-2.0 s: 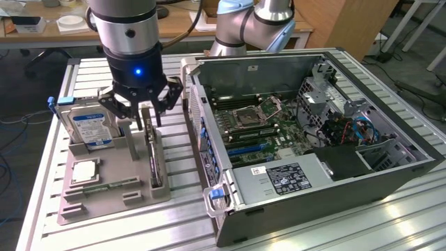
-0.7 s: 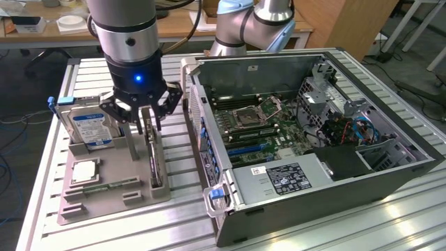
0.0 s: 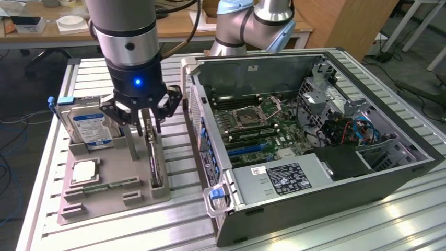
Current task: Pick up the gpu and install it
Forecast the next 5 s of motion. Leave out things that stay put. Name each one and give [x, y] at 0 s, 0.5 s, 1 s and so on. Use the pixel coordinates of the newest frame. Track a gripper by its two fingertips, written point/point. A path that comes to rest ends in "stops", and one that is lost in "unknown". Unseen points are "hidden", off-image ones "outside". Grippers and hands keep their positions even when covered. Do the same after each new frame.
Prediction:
gripper: [158, 132]/[142, 135] [158, 134]/[142, 137] [159, 136]/[143, 139] [159, 138]/[143, 141] [159, 139]/[143, 142] [159, 140]/[143, 143] [162, 140]/[139, 145] [163, 142]/[137, 147] [163, 144]/[138, 149] [164, 147]/[139, 152] [164, 150]/[140, 154]

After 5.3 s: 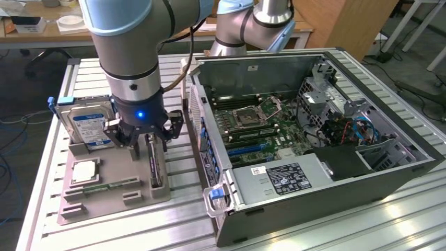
gripper: [164, 151]/[140, 155] [164, 152]/[140, 157] [164, 154]/[141, 159] [164, 154]/[141, 159] [164, 155]/[141, 159] [162, 155]/[143, 159] [161, 156]/[145, 159] [159, 156]/[147, 159] stops

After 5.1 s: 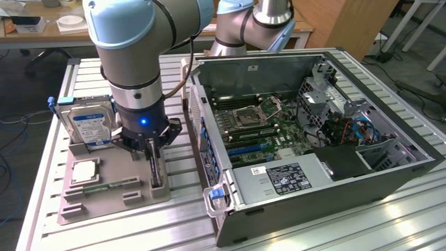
graphics card: [153, 149] [153, 149] [153, 149] [153, 149] [152, 148] [152, 147] [152, 145] [152, 144] [152, 142] [151, 140] [151, 138]
gripper: [157, 157]/[149, 159] [157, 157]/[149, 159] [157, 157]/[149, 159] [157, 157]/[149, 158] [157, 156]/[149, 157] [157, 154]/[149, 156] [156, 152]/[148, 154] [156, 150]/[148, 152] [155, 148]/[147, 149] stops

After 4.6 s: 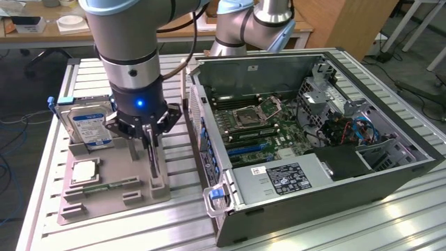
graphics card: [151, 139] [151, 138] [151, 136] [151, 135] [150, 133] [150, 132] [149, 130] [149, 129] [149, 127] stops
gripper: [155, 146]/[147, 147] [155, 144]/[147, 146] [155, 143]/[146, 144] [154, 141]/[146, 143] [154, 140]/[146, 141] [154, 139]/[146, 140] [154, 138]/[145, 139] [154, 136]/[145, 138] [153, 135]/[145, 136] stops

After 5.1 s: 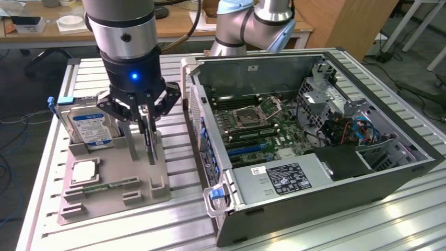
graphics card: [148, 124] [148, 123] [148, 122] [147, 121] [147, 120] [147, 119] [147, 118] [147, 117] [147, 116] [146, 114] [146, 112]
gripper: [153, 131]/[144, 132] [152, 129]/[144, 131] [152, 128]/[143, 130] [152, 127]/[143, 129] [152, 126]/[143, 128] [152, 125]/[143, 127] [152, 125]/[142, 126] [151, 124]/[142, 126] [151, 122]/[142, 124] [151, 120]/[142, 122] [150, 118]/[141, 119]

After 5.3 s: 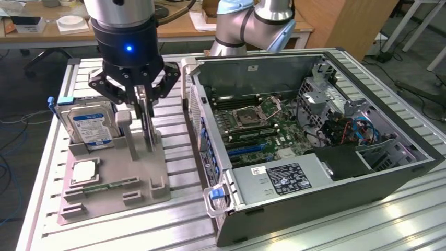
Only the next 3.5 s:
graphics card: [146, 110] [145, 108] [145, 105] [144, 103] [144, 101] [143, 98] [142, 95] [142, 93]
gripper: [150, 116]/[141, 118] [150, 115]/[140, 116] [149, 112]/[140, 113] [149, 109]/[139, 110] [148, 106]/[138, 108] [148, 104]/[138, 105] [147, 100]/[137, 102] [147, 99]/[137, 101]

